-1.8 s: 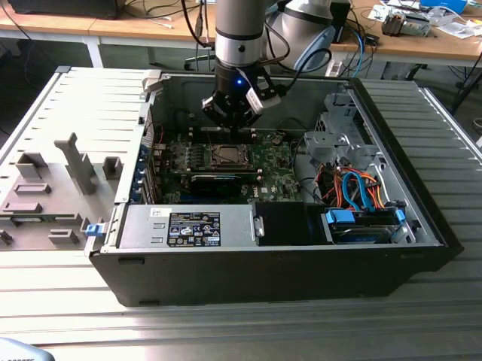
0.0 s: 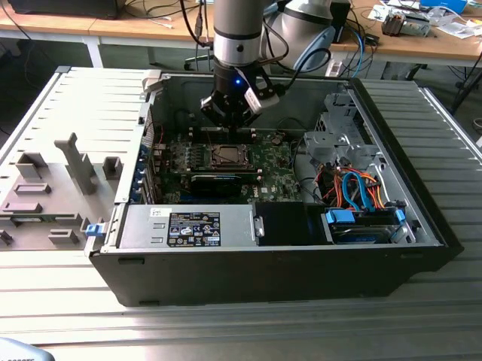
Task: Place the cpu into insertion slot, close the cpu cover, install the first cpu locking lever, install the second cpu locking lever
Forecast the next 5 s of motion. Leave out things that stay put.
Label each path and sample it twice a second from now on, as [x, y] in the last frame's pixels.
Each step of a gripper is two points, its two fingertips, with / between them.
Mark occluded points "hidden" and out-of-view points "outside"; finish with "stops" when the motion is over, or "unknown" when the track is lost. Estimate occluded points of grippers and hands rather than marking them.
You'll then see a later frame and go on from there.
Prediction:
gripper: [232, 141]/[232, 141] [229, 140]/[228, 140] [228, 139]/[227, 139] [227, 139]/[227, 139] [226, 139]/[226, 139] stops

